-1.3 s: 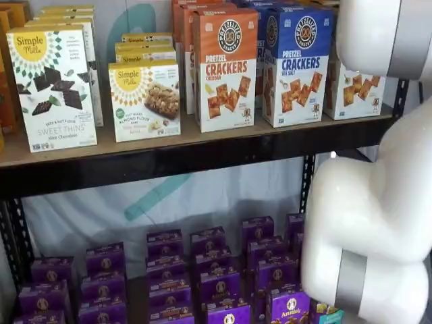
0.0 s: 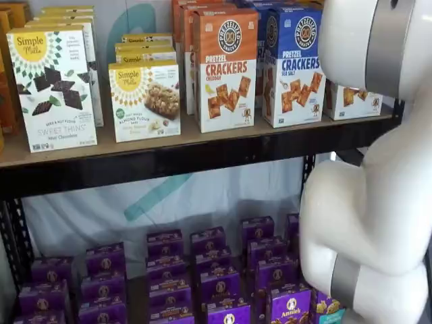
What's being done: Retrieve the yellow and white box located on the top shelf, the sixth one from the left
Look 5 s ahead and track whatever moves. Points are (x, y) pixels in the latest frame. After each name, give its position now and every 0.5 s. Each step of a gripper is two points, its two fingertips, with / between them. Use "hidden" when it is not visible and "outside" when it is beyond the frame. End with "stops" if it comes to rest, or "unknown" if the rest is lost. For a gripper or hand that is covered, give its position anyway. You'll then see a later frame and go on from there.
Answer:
robot gripper: outside outside outside outside outside (380, 30)/(351, 16) (378, 31)/(352, 18) (375, 31)/(354, 20) (371, 30)/(357, 21) stops

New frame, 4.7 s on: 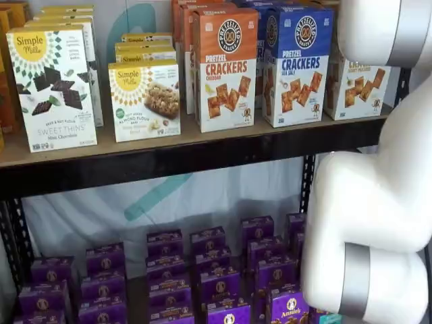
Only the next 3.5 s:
yellow and white pretzel crackers box: (358, 61) (358, 60) (361, 59) (371, 62) (383, 67) (368, 82) (353, 98) (344, 107)
robot gripper: (371, 30)/(358, 22) (372, 29)/(359, 20) (377, 28)/(362, 20) (389, 31)/(375, 22) (402, 35)/(387, 26) (382, 49)/(368, 39) (362, 63)/(348, 51) (350, 72)/(337, 59)

